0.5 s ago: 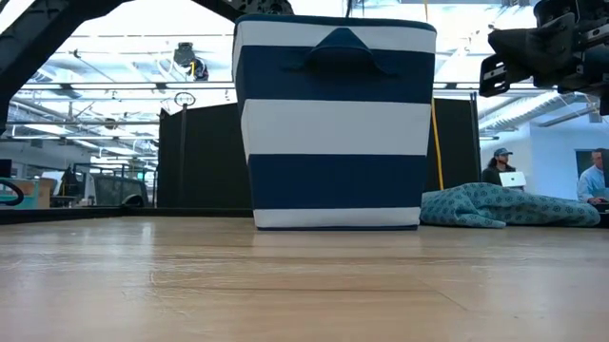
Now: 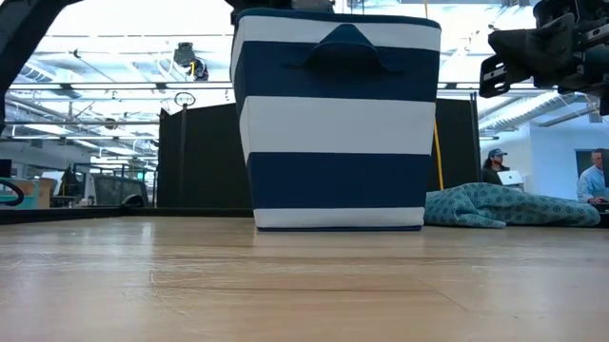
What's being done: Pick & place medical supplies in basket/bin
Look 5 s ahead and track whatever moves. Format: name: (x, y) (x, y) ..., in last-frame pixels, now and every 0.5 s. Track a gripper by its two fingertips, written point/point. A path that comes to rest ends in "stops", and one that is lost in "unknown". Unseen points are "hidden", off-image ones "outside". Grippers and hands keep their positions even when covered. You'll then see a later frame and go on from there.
navy and white striped fabric basket: (336, 119) (336, 119) (336, 119) (336, 119) (329, 119) (322, 120) stops
left gripper: (319, 90)/(309, 90) (279, 101)/(271, 100) (240, 111)/(233, 110) (201, 122)/(195, 120) (201, 105)/(197, 103) (202, 89)/(199, 86) (186, 48)/(184, 50) (161, 61)/(159, 63) (154, 83)/(152, 86) (154, 87)/(152, 90) (155, 89)/(153, 92)
right gripper: (489, 36)/(489, 41) (472, 55)/(473, 60) (455, 74)/(456, 78) (438, 93)/(440, 97) (435, 91)/(437, 94) (432, 89)/(434, 92) (452, 72)/(454, 76) (462, 66)/(464, 70) (466, 75)/(468, 78) stops

